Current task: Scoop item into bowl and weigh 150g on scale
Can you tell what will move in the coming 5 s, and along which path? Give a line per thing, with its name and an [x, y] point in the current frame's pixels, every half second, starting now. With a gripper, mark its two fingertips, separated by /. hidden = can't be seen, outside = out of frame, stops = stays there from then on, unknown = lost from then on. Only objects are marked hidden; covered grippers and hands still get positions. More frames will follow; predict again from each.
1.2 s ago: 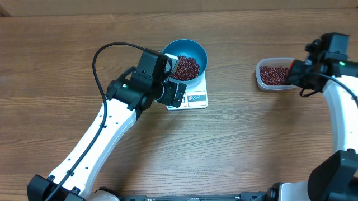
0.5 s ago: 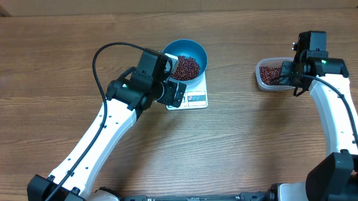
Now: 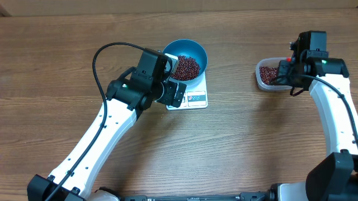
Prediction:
red scoop with blue handle: [288, 69] [282, 74] [276, 79] [275, 82] hidden hidden hidden hidden hidden hidden [276, 82]
robot's right gripper: [283, 76]/[283, 76] [275, 77]/[277, 79] [270, 87]/[280, 95] [273, 91]/[285, 100] [241, 81]/[257, 82] [204, 97]/[226, 85] [204, 97]/[226, 85] [207, 91]/[230, 79] [224, 109]/[250, 92] [229, 128]/[256, 111] [227, 129]/[253, 112]

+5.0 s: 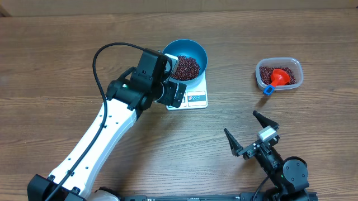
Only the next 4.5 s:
robot's left gripper: [155, 82]/[182, 92] [155, 82]/[182, 92] [155, 83]/[182, 92] [139, 85]/[170, 97] [112, 114]/[142, 118] [110, 114]/[137, 117] [110, 118]/[137, 119] stops

